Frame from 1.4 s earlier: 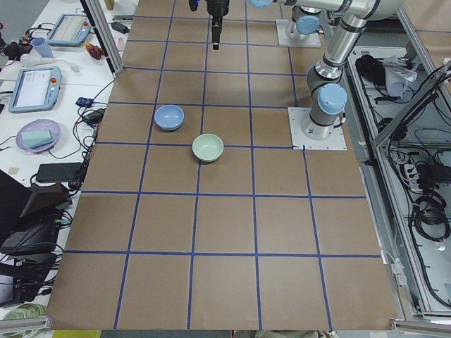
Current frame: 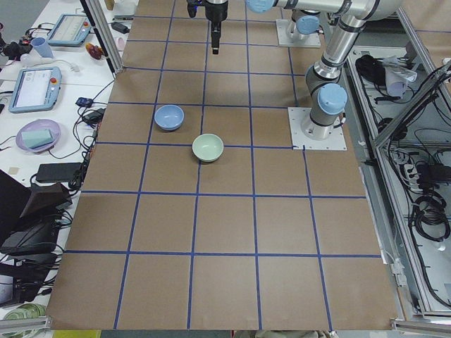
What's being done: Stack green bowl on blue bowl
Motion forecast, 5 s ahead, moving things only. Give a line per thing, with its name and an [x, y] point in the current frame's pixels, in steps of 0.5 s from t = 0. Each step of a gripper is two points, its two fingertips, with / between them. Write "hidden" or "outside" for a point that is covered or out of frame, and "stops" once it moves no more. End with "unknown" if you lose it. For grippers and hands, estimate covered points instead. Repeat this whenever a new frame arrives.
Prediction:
black gripper: [216, 54]/[216, 49] [213, 76]/[213, 71] [211, 99]/[211, 93] [209, 121]/[209, 115] [206, 143]/[206, 137] [203, 166]/[203, 158] [204, 174]/[205, 166] [207, 172]/[207, 164] stops

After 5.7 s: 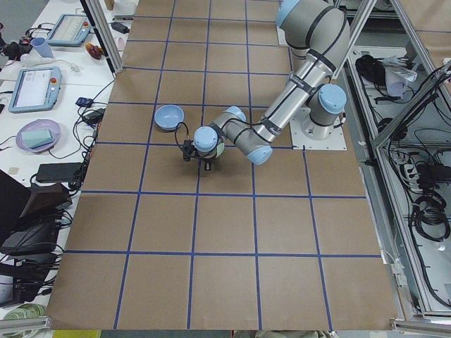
green bowl: [209, 148] [207, 144] [205, 141] [194, 129] [181, 111] [174, 109] [167, 108] [162, 108] [164, 110] [166, 113] [168, 114]
black gripper: [208, 170]/[208, 164] [206, 167]/[206, 161] [203, 164]/[203, 159] [192, 153]/[192, 148] [181, 133]/[181, 128] [173, 130]/[173, 126] [166, 128]/[167, 124] [161, 128]/[162, 123] [163, 129]/[164, 124] [165, 130]/[166, 125] [168, 128]/[168, 122]

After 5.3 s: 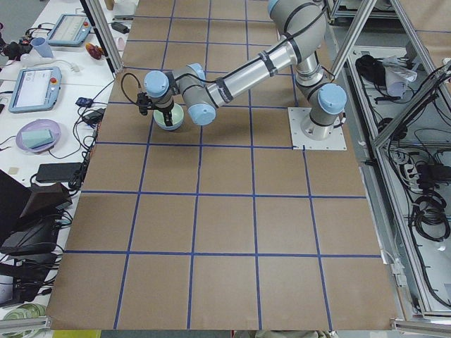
black gripper: [169, 126]/[169, 120] [172, 106]/[172, 100] [183, 81]/[183, 76] [195, 62]/[195, 57] [201, 55]/[201, 50] [204, 53]/[205, 48] [208, 50]/[208, 46] stops

